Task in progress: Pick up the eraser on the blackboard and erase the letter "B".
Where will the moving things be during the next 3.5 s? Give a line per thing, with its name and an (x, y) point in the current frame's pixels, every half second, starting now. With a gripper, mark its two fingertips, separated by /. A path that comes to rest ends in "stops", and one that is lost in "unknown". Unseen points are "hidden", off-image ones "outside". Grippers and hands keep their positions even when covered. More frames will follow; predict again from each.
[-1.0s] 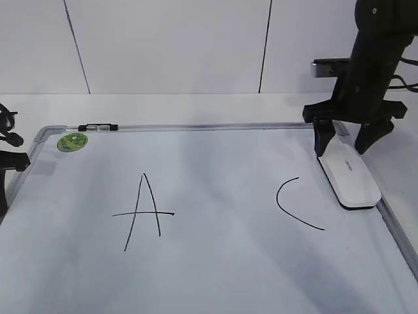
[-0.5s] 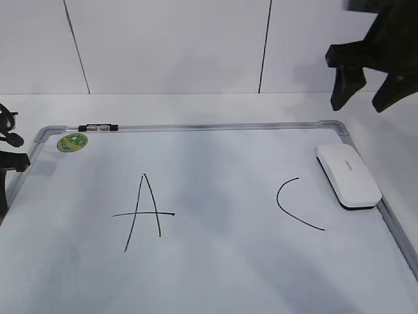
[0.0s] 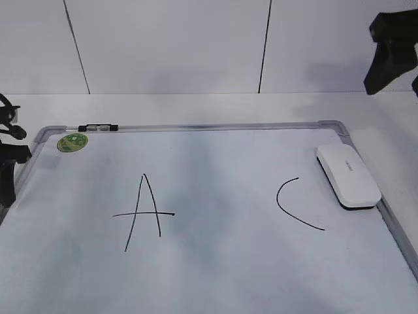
robot's left gripper: (38, 182)/(55, 181) (22, 122)/(40, 122) outside outside outside outside outside outside
robot's right gripper: (369, 87)/(412, 90) outside outside outside outside outside outside outside

